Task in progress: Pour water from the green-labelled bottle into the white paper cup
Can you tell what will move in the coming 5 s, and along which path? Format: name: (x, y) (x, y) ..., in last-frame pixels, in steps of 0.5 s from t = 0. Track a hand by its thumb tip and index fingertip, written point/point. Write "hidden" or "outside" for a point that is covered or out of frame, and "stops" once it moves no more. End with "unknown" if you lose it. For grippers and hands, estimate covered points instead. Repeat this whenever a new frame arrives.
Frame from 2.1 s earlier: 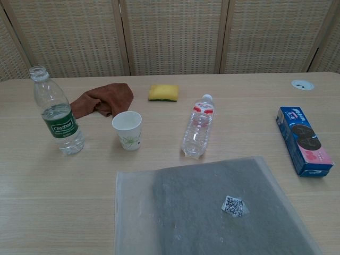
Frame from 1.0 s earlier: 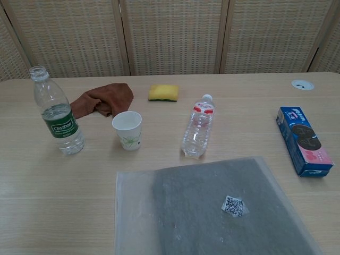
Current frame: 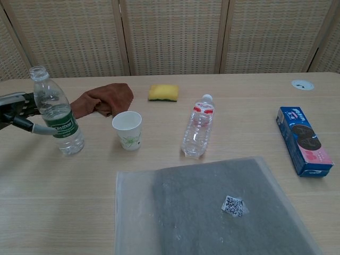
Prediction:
green-labelled water bottle: (58, 114) (61, 114) (59, 109) (43, 93) (38, 87) (49, 88) (55, 89) (63, 95) (68, 101) (79, 101) (80, 103)
five-fingered robot hand: (56, 131)/(52, 97) (76, 135)/(74, 100) (76, 121)/(79, 109) (60, 110)/(65, 97) (48, 108)/(57, 92) (55, 109)/(64, 94) (57, 109)/(64, 94) (61, 113)/(69, 98) (64, 116)/(73, 102) (73, 116)/(83, 102) (75, 118)/(84, 104)

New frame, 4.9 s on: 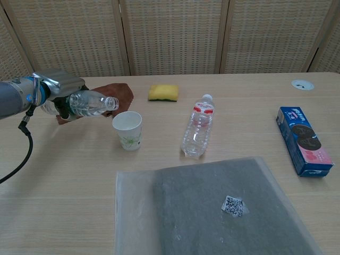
green-labelled water bottle: (80, 103) (81, 102) (79, 101) (78, 101) (76, 100) (73, 96) (66, 84) (61, 90) (62, 102) (63, 108) (63, 107)
five-fingered robot hand: (75, 118)/(84, 104) (75, 116)/(85, 103) (72, 115)/(83, 102) (70, 114)/(81, 101) (69, 114)/(79, 101) (72, 113)/(80, 98) (75, 102)/(79, 90) (76, 105)/(76, 95) (78, 114)/(79, 103) (79, 121)/(82, 104) (71, 115)/(67, 94)

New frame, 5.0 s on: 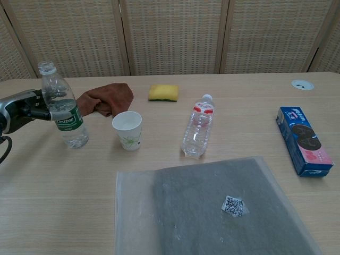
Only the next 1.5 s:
five-fingered robot hand: (71, 115)/(67, 94) (41, 110)/(42, 78) outside outside

